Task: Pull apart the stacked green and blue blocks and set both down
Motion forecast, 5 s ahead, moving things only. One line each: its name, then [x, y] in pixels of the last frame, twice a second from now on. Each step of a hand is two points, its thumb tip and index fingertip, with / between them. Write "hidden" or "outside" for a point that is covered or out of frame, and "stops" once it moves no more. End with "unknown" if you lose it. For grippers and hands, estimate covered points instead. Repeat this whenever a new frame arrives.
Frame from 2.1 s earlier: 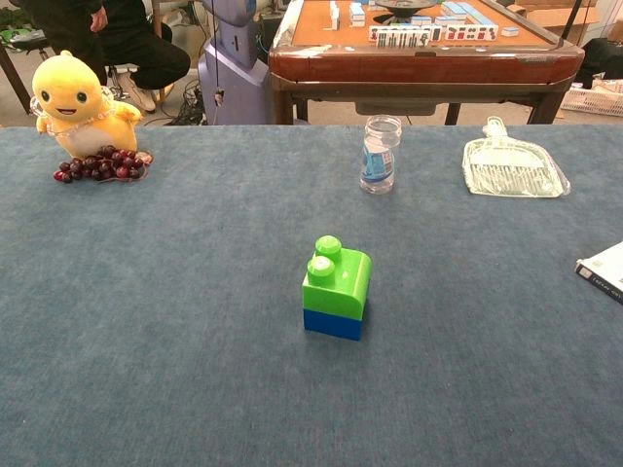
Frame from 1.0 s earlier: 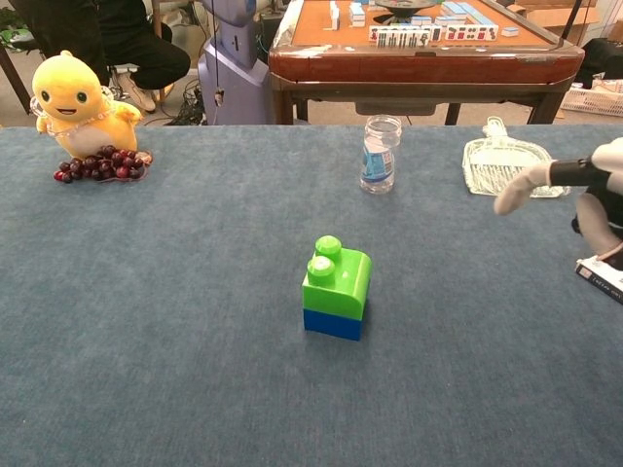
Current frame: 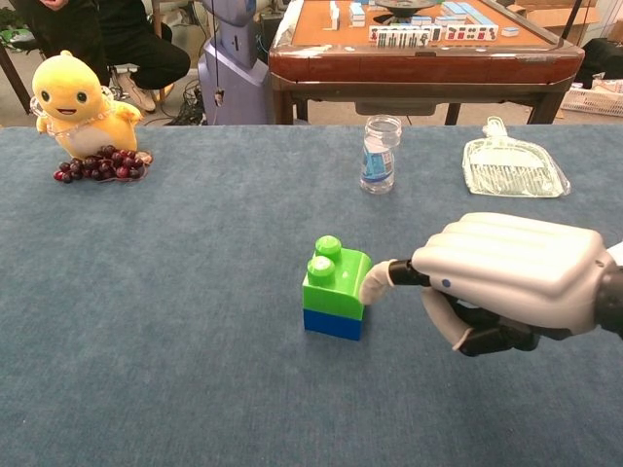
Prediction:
green toy block: [337, 279] [337, 279] [343, 272] [348, 267] [349, 268] [349, 268] [349, 268] [349, 268] [351, 269] [359, 224] [362, 111]
blue toy block: [335, 307] [335, 307] [342, 299] [348, 294] [349, 294] [349, 294] [349, 294] [349, 294] [351, 295] [357, 252] [352, 149]
right robot hand: [428, 292]/[365, 300] [397, 306]/[343, 313] [407, 295]/[359, 303] [449, 248]/[397, 263] [471, 235]/[408, 198] [441, 276]/[375, 165] [408, 283]/[356, 201] [388, 288]/[349, 226] [374, 292]/[350, 238] [380, 251]/[363, 192] [383, 142]/[363, 78]

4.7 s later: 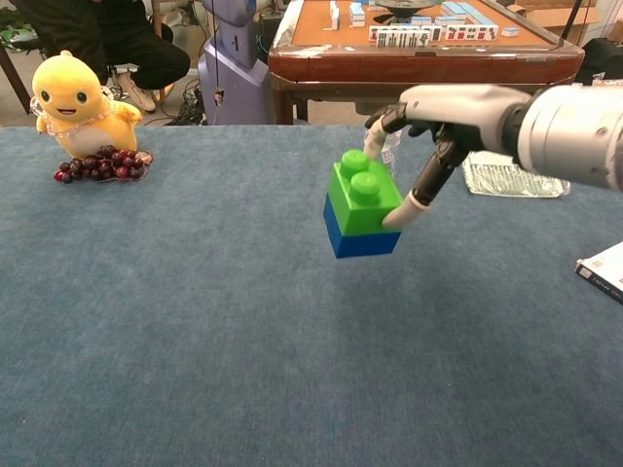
green toy block: [364, 195] [361, 55] [300, 39] [258, 31] [247, 37] [244, 44] [241, 48] [240, 47] [240, 42] [237, 30] [297, 51]
blue toy block: [360, 224] [347, 99] [286, 87] [243, 81] [233, 88] [233, 97] [230, 101] [230, 100] [230, 102] [212, 124] [210, 163]
right robot hand: [386, 225]/[370, 162] [382, 88]/[358, 21] [318, 66]/[303, 8] [271, 55]/[265, 0] [256, 61]/[258, 3] [253, 66]/[260, 9] [251, 70]/[259, 12] [250, 68]/[259, 11] [250, 63]/[257, 8] [248, 47]/[259, 2] [310, 77]/[315, 17]
left robot hand: outside [7, 172]/[52, 76] [105, 153]/[152, 76] [179, 126]/[209, 69] [200, 103]/[205, 60] [202, 104]/[206, 61] [207, 102]/[205, 58] [208, 101]/[204, 60] [204, 108]/[200, 69] [202, 125]/[201, 81] [211, 166]/[216, 118]

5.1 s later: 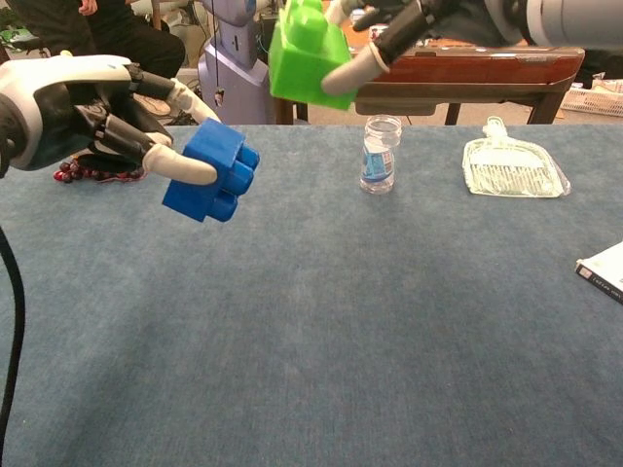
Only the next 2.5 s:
green toy block: [311, 56] [379, 169] [408, 233] [456, 239] [485, 243] [485, 243]
blue toy block: [210, 171] [233, 210] [234, 250] [222, 265] [214, 273] [214, 273]
right robot hand: [325, 86]/[329, 21] [391, 181]/[384, 117] [404, 191]/[391, 93] outside outside outside
left robot hand: [213, 175]/[219, 126] [238, 211]/[243, 148] [238, 206]/[241, 116] outside outside outside

